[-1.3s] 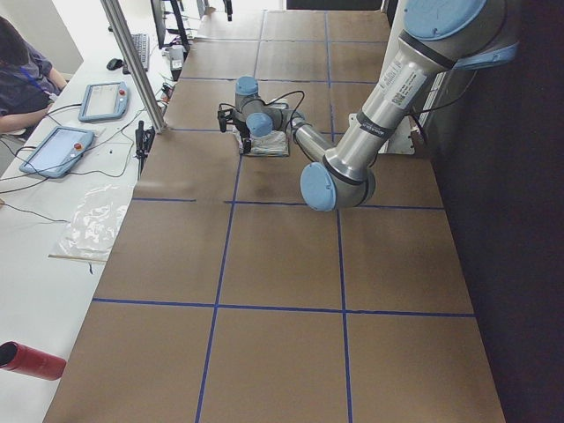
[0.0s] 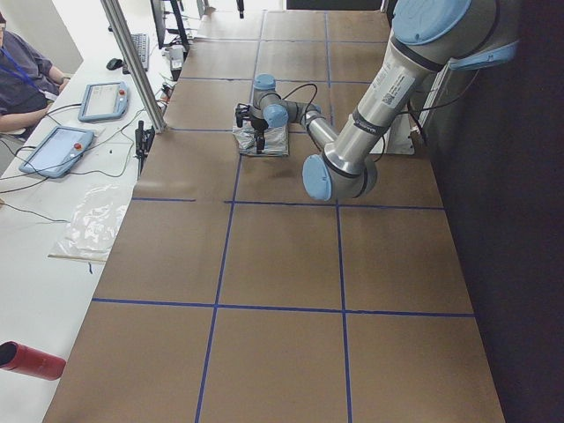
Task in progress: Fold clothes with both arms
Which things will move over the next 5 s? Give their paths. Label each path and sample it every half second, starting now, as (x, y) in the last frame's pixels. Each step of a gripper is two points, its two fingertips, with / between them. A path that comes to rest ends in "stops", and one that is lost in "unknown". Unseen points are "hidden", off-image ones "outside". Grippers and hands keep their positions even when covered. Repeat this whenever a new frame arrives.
robot's left gripper: (259, 153)/(258, 139) (246, 154)/(246, 141) (222, 161)/(223, 147) (198, 160)/(201, 143) (172, 193)/(186, 174) (177, 257)/(196, 232) (200, 305)/(218, 277) (215, 300)/(228, 270) (228, 307)/(240, 276) (231, 311)/(242, 280) (234, 312)/(241, 280)
robot's right gripper: (243, 19)/(241, 12) (243, 19)/(241, 12) (244, 19)/(241, 12) (248, 18)/(246, 11) (264, 11)/(263, 3) (276, 6)/outside (281, 7)/outside (287, 10)/(287, 3) stops

